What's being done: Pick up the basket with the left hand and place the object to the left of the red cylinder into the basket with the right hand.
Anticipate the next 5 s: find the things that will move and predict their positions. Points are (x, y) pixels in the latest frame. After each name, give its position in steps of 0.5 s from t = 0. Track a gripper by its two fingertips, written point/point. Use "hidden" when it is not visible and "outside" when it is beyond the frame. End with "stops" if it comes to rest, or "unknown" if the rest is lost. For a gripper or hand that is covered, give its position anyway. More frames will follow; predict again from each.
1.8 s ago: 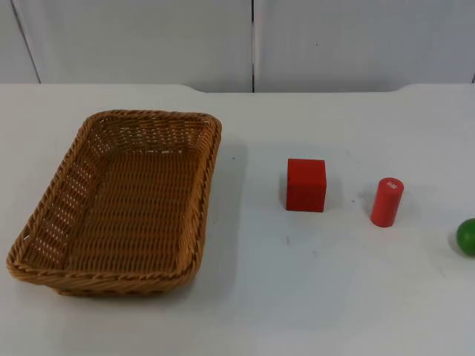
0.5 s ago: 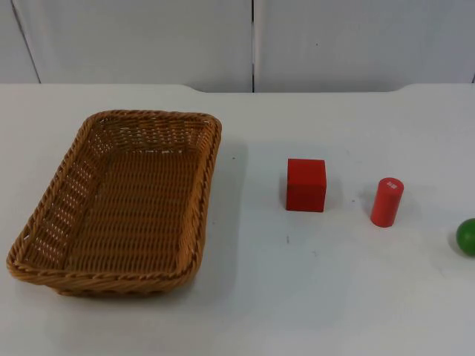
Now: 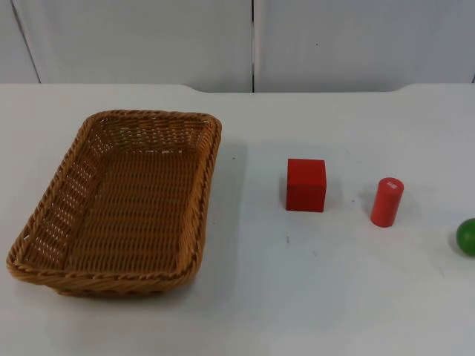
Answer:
left gripper: outside outside (44, 74)/(0, 88) (63, 89)/(0, 101) (83, 112)/(4, 122) (83, 144)/(4, 157) (86, 155)/(15, 166) (96, 175)/(27, 185) (105, 209)/(35, 214) (98, 212)/(39, 212) (91, 213)/(48, 207)

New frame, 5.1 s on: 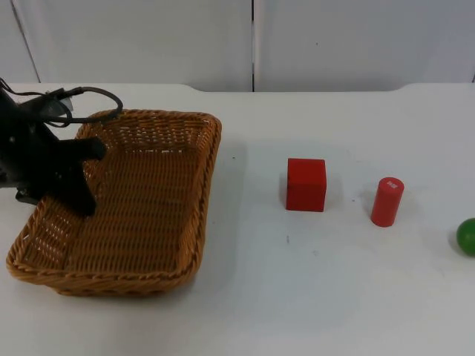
brown wicker basket: (123, 197) (130, 198) (123, 139) (107, 128) (91, 118) (75, 108) (75, 107) (76, 105) (78, 104) stops
left gripper: (90, 214)/(50, 206) (91, 216)/(54, 208) (79, 156)/(34, 145) (53, 142)/(23, 133) (26, 129)/(11, 120) (0, 115)/(0, 108) (0, 114)/(0, 107) (1, 114)/(0, 106) stops

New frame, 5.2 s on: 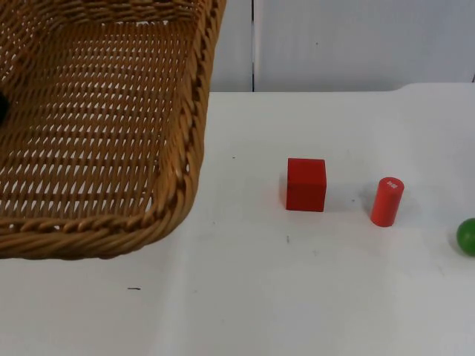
brown wicker basket: (81, 102) (82, 101) (82, 100) (83, 99) (85, 97) (88, 93) (90, 93) (91, 93) (92, 92) (94, 91) (96, 90)
red cube: (306, 185) (306, 185) (306, 185) (306, 185) (306, 185) (306, 185) (306, 185) (306, 184) (307, 183) (313, 152) (324, 107)
left gripper: (4, 116)/(0, 107) (4, 116)/(0, 107) (5, 115)/(0, 107) (5, 115)/(0, 106) (7, 115)/(0, 105) (10, 113)/(0, 104) (12, 114)/(0, 104) (14, 115)/(0, 104) (15, 114)/(0, 104) (17, 112)/(0, 102) (18, 111)/(0, 101)
right gripper: outside (435, 85)/(453, 31) (360, 122)/(370, 67) (323, 152)/(330, 101) (309, 183)/(320, 136) (296, 205)/(312, 154) (293, 211)/(312, 158) (292, 213)/(311, 162) (299, 202)/(312, 167) (305, 169)/(318, 136) (314, 127)/(330, 90)

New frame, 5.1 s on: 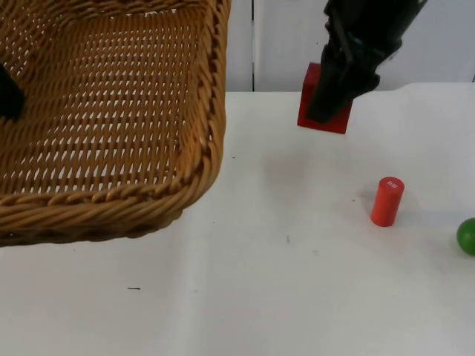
brown wicker basket: (96, 90) (96, 90) (96, 90) (96, 90) (96, 90) (95, 91) (95, 91) (94, 94) (93, 97) stops
red cube: (327, 98) (350, 21) hidden hidden hidden hidden hidden hidden hidden (113, 35) (96, 37)
right gripper: (315, 118)/(332, 80) (336, 37)/(357, 13) outside outside outside outside outside outside outside (88, 50)/(124, 11) (78, 50)/(118, 0)

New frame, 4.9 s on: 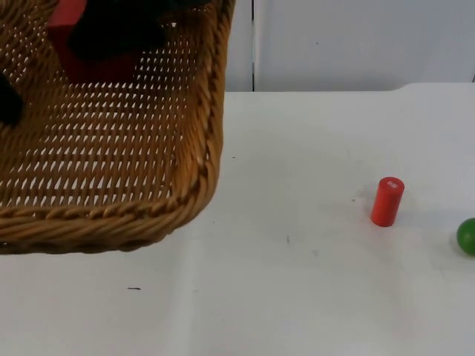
brown wicker basket: (92, 99) (91, 99) (91, 99) (90, 101) (88, 103) (86, 104) (83, 115) (90, 132) (102, 155) (118, 187) (125, 189)
red cube: (96, 37) (94, 37) (94, 37) (93, 38) (92, 40) (91, 41) (91, 53) (99, 74) (113, 103) (133, 143) (139, 148)
left gripper: (16, 119)/(0, 109) (16, 119)/(0, 108) (16, 119)/(0, 108) (15, 120)/(0, 109) (14, 121)/(0, 111) (12, 123)/(0, 112) (11, 132)/(0, 121) (21, 146)/(0, 136) (40, 168)/(8, 157) (70, 199)/(29, 188) (81, 201)/(40, 191)
right gripper: (78, 50)/(118, 0) outside outside outside outside outside outside (194, 16)/(215, 0) outside outside outside

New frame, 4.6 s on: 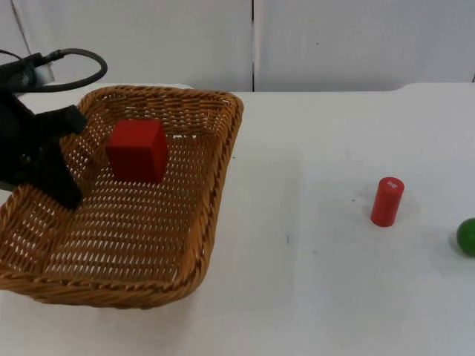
brown wicker basket: (122, 194) (126, 188) (130, 182) (134, 177) (134, 177) (134, 183) (134, 186) (136, 192) stops
red cube: (137, 151) (140, 147) (143, 144) (145, 142) (145, 141) (147, 148) (148, 151) (154, 159) stops
left gripper: (76, 205)/(33, 194) (83, 200)/(42, 190) (89, 195)/(52, 186) (95, 190)/(59, 183) (95, 190)/(59, 182) (96, 196)/(61, 188) (101, 194)/(60, 190) (115, 178)/(55, 189) (99, 144)/(44, 163) (86, 133)/(28, 159) (69, 125)/(12, 159)

